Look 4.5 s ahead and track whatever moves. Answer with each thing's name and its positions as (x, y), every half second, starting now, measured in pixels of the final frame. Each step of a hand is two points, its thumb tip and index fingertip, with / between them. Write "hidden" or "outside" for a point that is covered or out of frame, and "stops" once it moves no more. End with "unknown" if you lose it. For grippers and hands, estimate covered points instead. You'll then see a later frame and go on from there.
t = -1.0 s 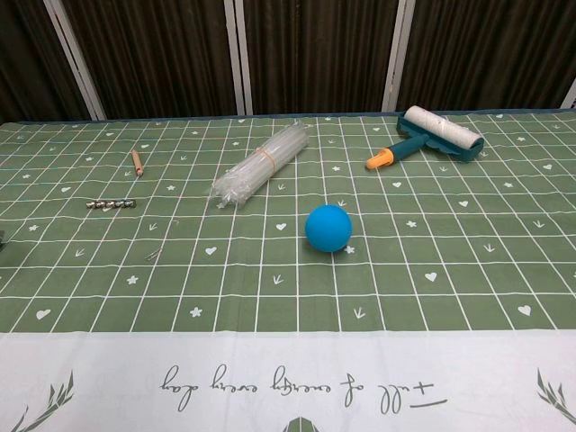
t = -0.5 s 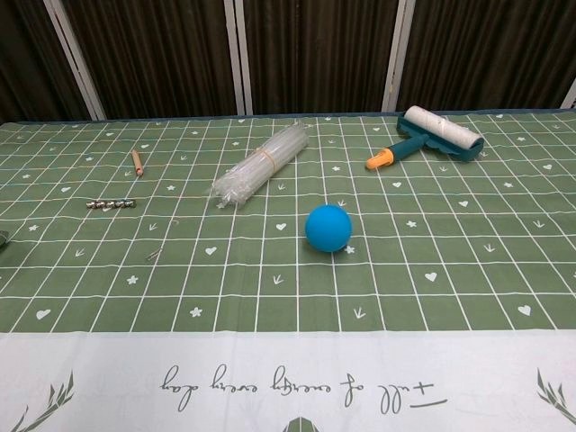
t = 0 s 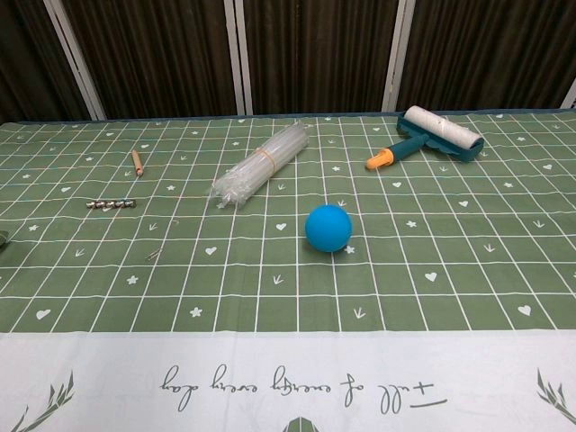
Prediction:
silver metal ball chain: (111, 204) (111, 204) (111, 204) (111, 204) (111, 204) (112, 204) (116, 201) (105, 170) (122, 155) (134, 166)
five-fingered robot hand: outside outside (35, 183)/(42, 168) (64, 197)/(72, 186) (81, 205)/(87, 195) (91, 209)/(95, 201) (94, 206)/(96, 198) (88, 160)/(93, 153) (103, 144)/(108, 137) (115, 153)/(121, 145)

